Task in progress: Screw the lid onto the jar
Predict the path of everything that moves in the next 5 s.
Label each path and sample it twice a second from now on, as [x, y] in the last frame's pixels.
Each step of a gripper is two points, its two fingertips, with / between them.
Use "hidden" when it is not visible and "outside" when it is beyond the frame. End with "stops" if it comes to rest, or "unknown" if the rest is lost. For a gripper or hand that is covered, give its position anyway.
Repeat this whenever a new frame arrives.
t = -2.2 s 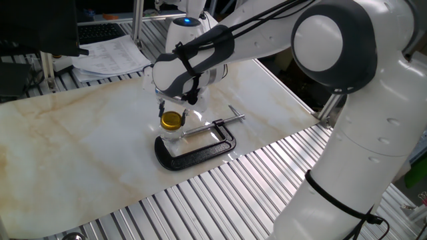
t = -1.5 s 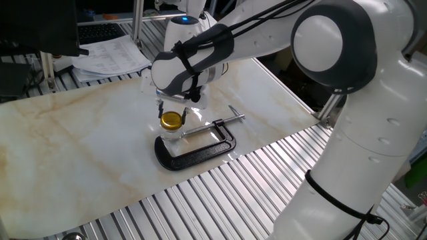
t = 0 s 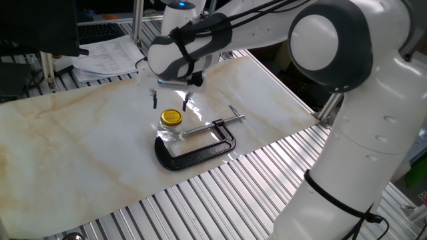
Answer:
gripper: [182, 109]/[156, 108] [178, 105]/[154, 107] [178, 105]/[154, 112] [182, 107]/[160, 114] [182, 109]/[160, 117] stops

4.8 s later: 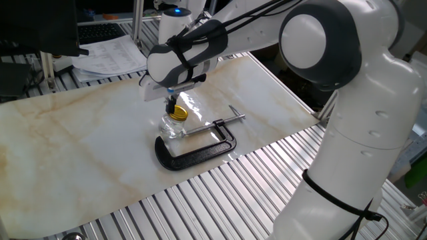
gripper: [182, 112]/[161, 120] [170, 112]/[169, 112] [168, 112]/[168, 112] [168, 112]/[168, 112] [168, 112]/[168, 112] [176, 112]/[161, 116] [178, 113]/[154, 119] [177, 111]/[153, 116] [177, 105]/[153, 111] [180, 108]/[158, 115] [181, 111]/[160, 118]

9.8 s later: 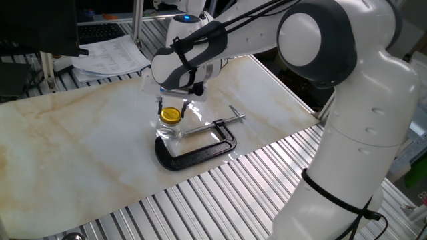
gripper: [180, 116]/[162, 114] [180, 117]/[162, 113] [179, 119]/[162, 111] [178, 120]/[163, 110] [176, 121]/[164, 109] [174, 121]/[165, 109] [174, 121]/[165, 108] [174, 121]/[165, 108] [174, 121]/[165, 108] [176, 122]/[163, 106] [177, 118]/[161, 103]

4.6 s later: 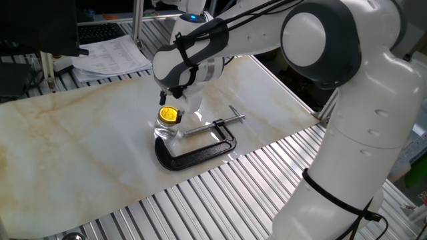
gripper: [176, 122]/[163, 106] [177, 116]/[160, 102] [179, 113]/[158, 101] [181, 111]/[158, 104] [186, 111]/[161, 107] [192, 113]/[166, 112] [191, 111]/[166, 110] [189, 112]/[163, 111] [187, 112]/[162, 111] stops

